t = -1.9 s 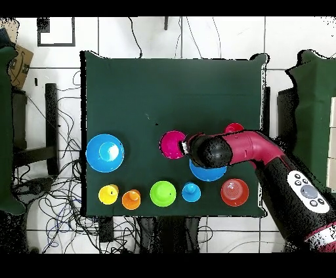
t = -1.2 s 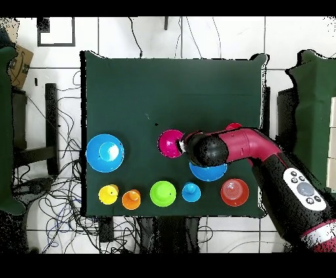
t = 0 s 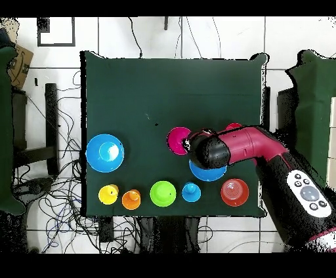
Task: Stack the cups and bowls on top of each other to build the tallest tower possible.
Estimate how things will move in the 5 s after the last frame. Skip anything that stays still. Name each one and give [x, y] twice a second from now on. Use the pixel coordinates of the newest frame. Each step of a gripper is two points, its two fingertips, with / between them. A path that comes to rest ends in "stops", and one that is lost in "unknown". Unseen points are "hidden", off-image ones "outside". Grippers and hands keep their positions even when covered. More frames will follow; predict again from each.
gripper: [193, 135]/[193, 135] [189, 137]/[189, 137] [183, 140]/[192, 135] [179, 140]/[188, 135] [179, 137]/[188, 132] [189, 133]/[199, 128] [197, 134]/[207, 129] [204, 139]/[214, 134] [214, 140]/[224, 135] [215, 135]/[225, 129] [218, 129]/[227, 123]

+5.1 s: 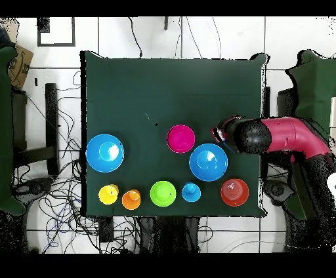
gripper: [218, 127]/[228, 122] [218, 125]/[228, 119] [218, 124]/[227, 118] [212, 123]/[221, 116] [211, 123]/[220, 116] [213, 122]/[222, 116] [216, 123]/[225, 116] stops

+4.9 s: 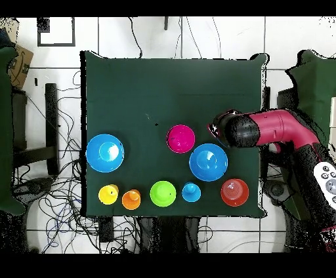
gripper: [216, 123]/[225, 116] [217, 121]/[226, 115] [219, 113]/[228, 107] [219, 110]/[227, 103] [220, 113]/[228, 106] [222, 117]/[230, 110] [224, 121]/[232, 114] [229, 124]/[237, 117] [236, 132]/[245, 125] [235, 138]/[243, 132] [228, 143]/[237, 137]

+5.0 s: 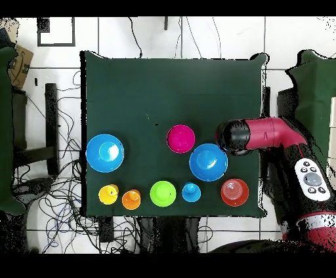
small red cup: hidden hidden hidden hidden hidden hidden hidden hidden [227, 128] [229, 127] [232, 122]
gripper: [228, 143]/[237, 137] [224, 148]/[233, 143] [226, 146]/[234, 141] [231, 138]/[240, 133] [228, 139]/[237, 134] [222, 142]/[231, 137] [217, 141]/[225, 136] [220, 134]/[220, 134] [221, 134]/[221, 134] [222, 132]/[222, 132] [225, 127]/[225, 127]

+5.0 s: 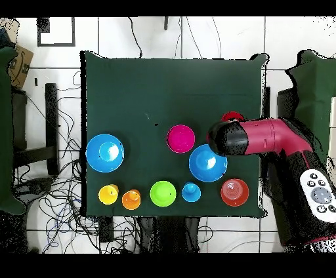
small red cup: [232, 122] [226, 121] [209, 124] [192, 127] [185, 127] [181, 130] [180, 136] stops
gripper: [225, 127]/[225, 127] [217, 127]/[217, 127] [199, 130]/[199, 130] [185, 133]/[185, 133] [179, 133]/[179, 133] [176, 136]/[176, 136] [176, 143]/[176, 143] [180, 147]/[180, 147] [179, 145]/[179, 145] [174, 143]/[174, 143] [172, 145]/[172, 145]

